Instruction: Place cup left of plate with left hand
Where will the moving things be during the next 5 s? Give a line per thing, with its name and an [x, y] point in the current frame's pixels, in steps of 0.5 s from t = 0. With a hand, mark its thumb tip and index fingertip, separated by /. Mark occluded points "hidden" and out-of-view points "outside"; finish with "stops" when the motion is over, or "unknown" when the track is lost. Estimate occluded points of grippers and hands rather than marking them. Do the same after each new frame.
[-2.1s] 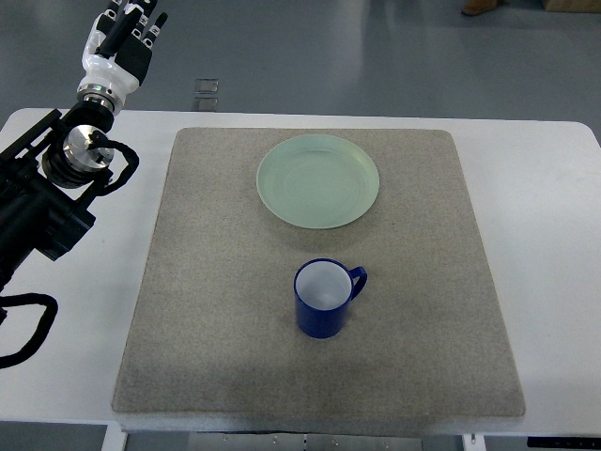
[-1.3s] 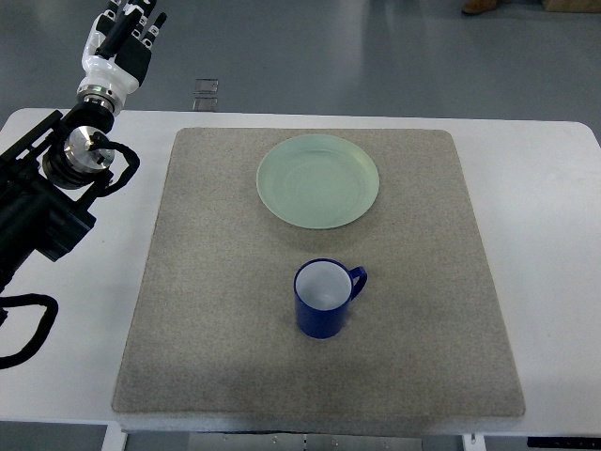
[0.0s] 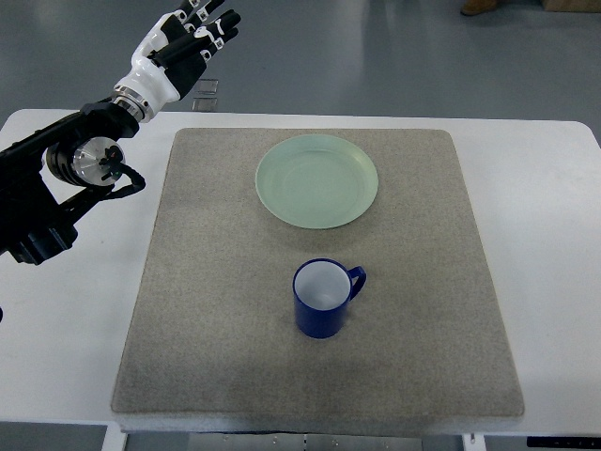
black and white robot hand: [208, 39]/[198, 0] [222, 118]/[234, 65] [234, 192]/[265, 128] [242, 250]/[281, 184] [249, 288]/[294, 221] [254, 297]/[300, 227] [259, 305]/[307, 234] [269, 315]/[317, 244] [286, 319]/[332, 249] [303, 323]/[347, 254] [314, 326]/[358, 260]

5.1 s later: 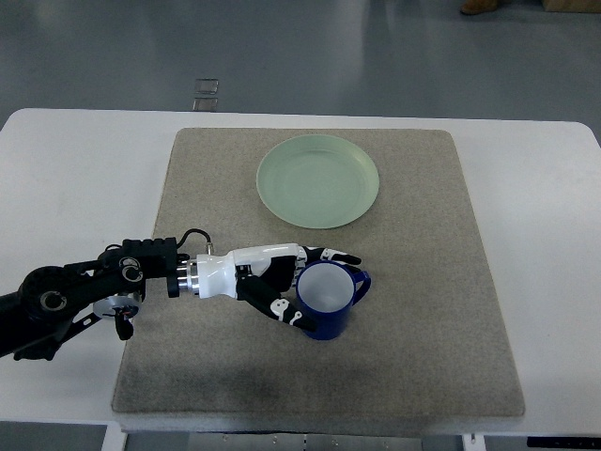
blue mug with white interior: [329, 300] [330, 301] [330, 250] [294, 179] [234, 99] [217, 118] [199, 137] [205, 156] stops
black and white robot hand: [316, 327]/[361, 261] [322, 320]/[352, 272] [324, 268]/[347, 215] [294, 195]/[301, 141] [243, 112]/[228, 59] [228, 128]/[212, 80] [214, 144]/[195, 102] [216, 156]/[203, 108] [212, 146]/[189, 91] [186, 90]/[153, 45] [160, 35]/[118, 0]

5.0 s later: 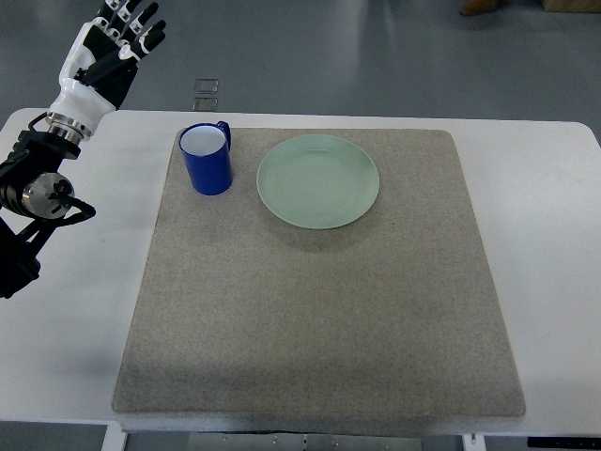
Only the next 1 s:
black and white robot hand: [161, 36]/[118, 0] [110, 21]/[101, 0] [114, 18]/[104, 0]

